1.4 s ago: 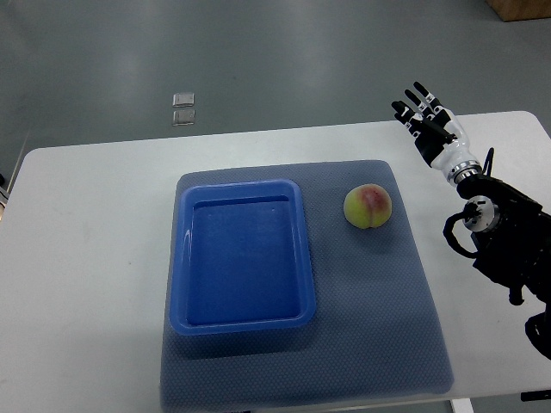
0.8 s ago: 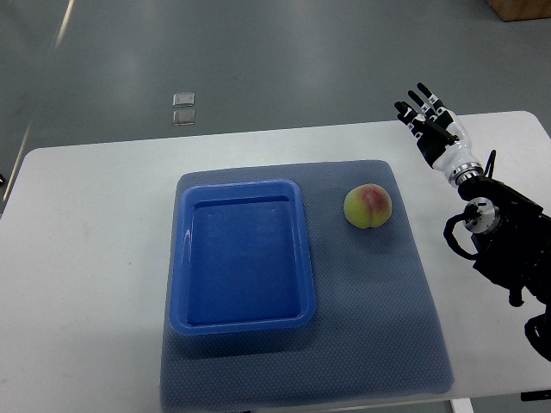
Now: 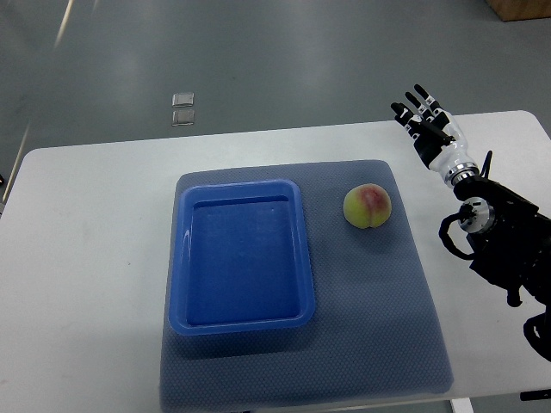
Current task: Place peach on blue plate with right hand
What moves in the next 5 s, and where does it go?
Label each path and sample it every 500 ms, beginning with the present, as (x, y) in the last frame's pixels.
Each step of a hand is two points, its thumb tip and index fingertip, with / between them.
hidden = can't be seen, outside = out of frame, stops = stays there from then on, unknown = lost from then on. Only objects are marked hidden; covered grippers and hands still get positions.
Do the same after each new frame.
yellow-red peach: (368, 206) (368, 206) (368, 206) (368, 206) (368, 206) (366, 204) (341, 188) (264, 181) (238, 217) (238, 240) (238, 238)
right robot hand: (393, 106)/(396, 118) (375, 97)/(385, 78) (381, 153)/(338, 112) (389, 214)/(332, 177) (384, 227)/(332, 193) (377, 225)/(335, 196) (351, 208)/(314, 182) (277, 202)/(234, 175) (251, 237)/(209, 210) (256, 245)/(223, 220) (269, 209)/(254, 184)

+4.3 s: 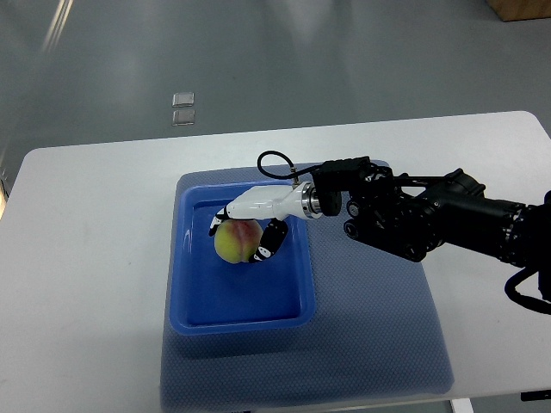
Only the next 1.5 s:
right robot hand: (251, 260)/(210, 234) (264, 224)/(241, 198) (277, 187)/(273, 162) (289, 151)/(304, 127)

